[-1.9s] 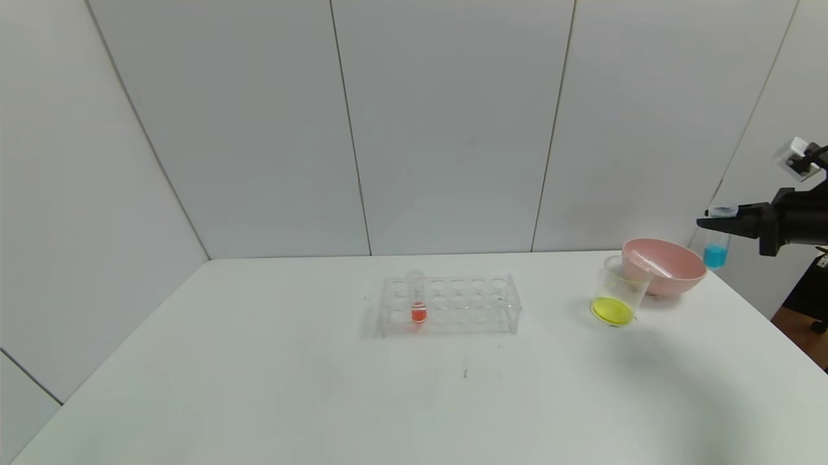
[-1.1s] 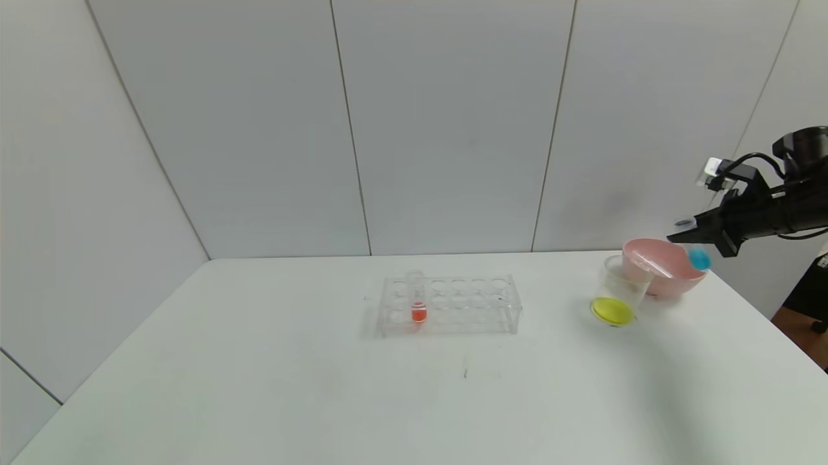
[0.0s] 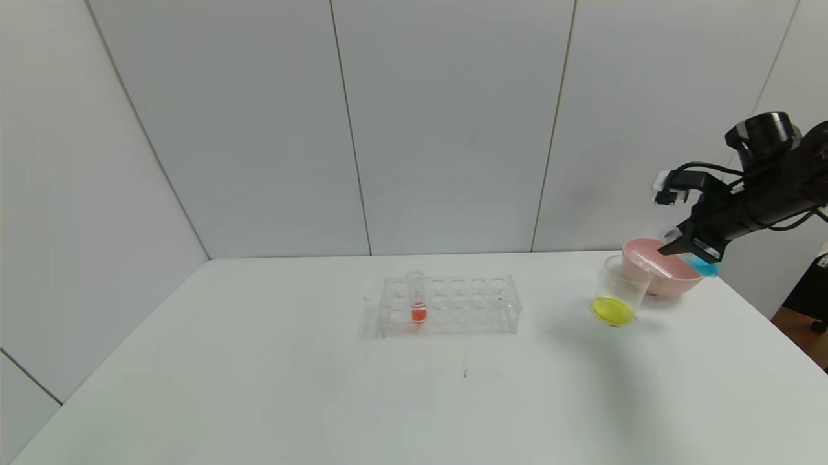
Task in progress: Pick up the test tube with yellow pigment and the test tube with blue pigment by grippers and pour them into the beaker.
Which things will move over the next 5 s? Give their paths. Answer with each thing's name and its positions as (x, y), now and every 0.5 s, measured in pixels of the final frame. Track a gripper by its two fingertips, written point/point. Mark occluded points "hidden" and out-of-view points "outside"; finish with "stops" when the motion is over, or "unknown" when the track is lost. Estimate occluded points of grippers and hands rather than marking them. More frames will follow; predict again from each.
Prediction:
test tube with blue pigment: (691, 253) (691, 256) (689, 256) (687, 257) (684, 260) (680, 262) (678, 262) stops
robot's right gripper: (663, 254)/(667, 243) (663, 259)/(667, 247) (662, 261)/(666, 249) stops

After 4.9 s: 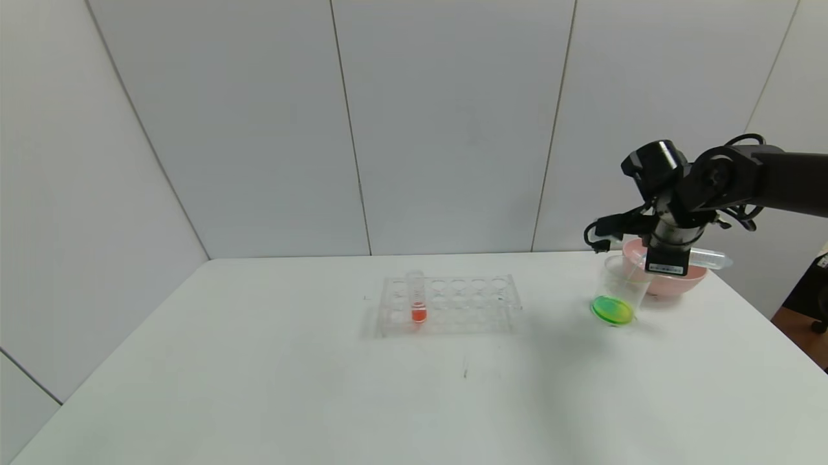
test tube with blue pigment: (675, 257) (677, 254) (680, 251) (673, 236) (661, 215) (648, 193) (654, 200) (666, 220) (660, 241) (652, 255) (649, 260)
robot's right gripper: (662, 266)/(663, 252) (665, 265)/(665, 251) (668, 264)/(668, 249) (661, 254)/(662, 239) (615, 183)/(627, 176) (617, 171)/(630, 171) (650, 181)/(663, 181) (661, 208)/(673, 208) (653, 218)/(666, 218) (639, 211)/(671, 209) (615, 184)/(654, 186)

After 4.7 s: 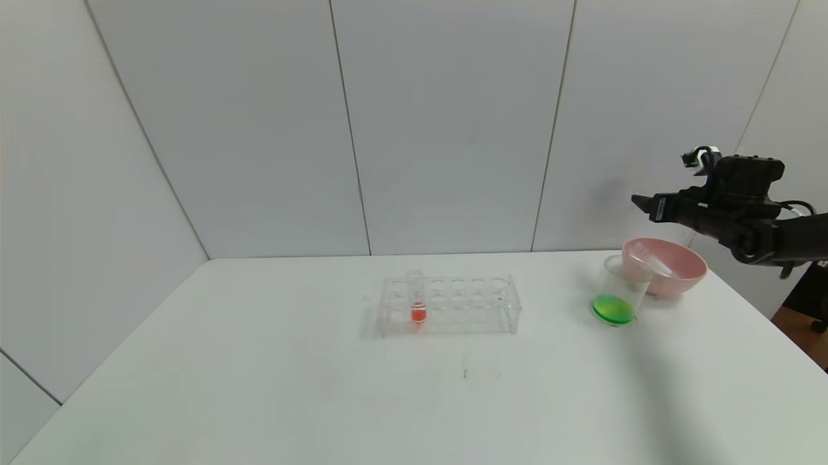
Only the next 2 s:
robot's right gripper: (634, 204)/(670, 203) (609, 163)/(653, 165) (732, 71)/(796, 80) outside outside

